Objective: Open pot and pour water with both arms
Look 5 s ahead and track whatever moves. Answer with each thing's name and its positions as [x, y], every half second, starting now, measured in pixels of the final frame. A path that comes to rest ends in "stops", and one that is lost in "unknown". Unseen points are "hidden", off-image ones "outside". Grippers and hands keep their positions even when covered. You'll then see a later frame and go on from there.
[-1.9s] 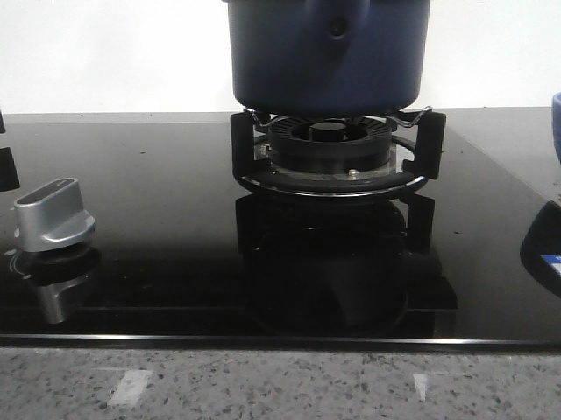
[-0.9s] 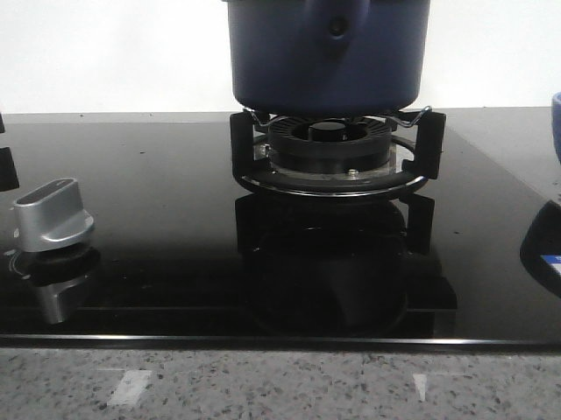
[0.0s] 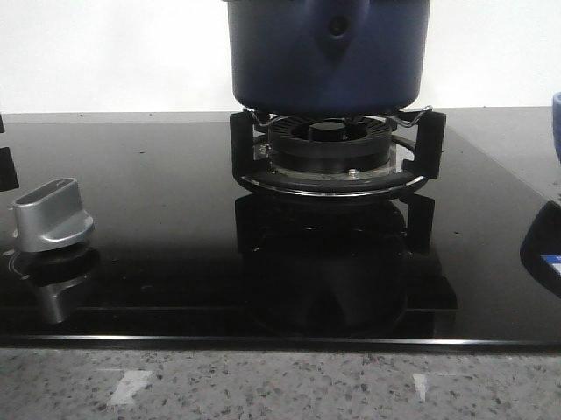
dark blue pot: [329, 57] [329, 57] [329, 57] [329, 57] [334, 56] [340, 56] [345, 55] stops

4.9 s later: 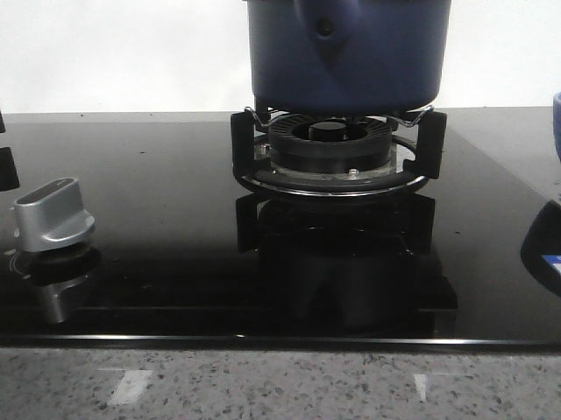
blue bowl: [557, 127] [557, 127] [557, 127] [557, 127] [556, 127] [551, 119] [543, 71] [552, 3] hidden hidden hidden

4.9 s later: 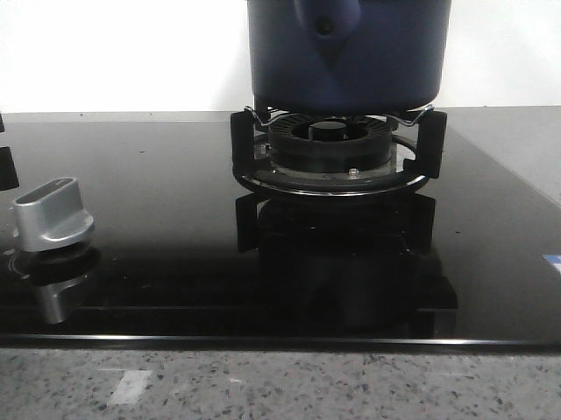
blue bowl: hidden hidden hidden hidden hidden hidden hidden [556, 66] [555, 121] [559, 121] [559, 121]

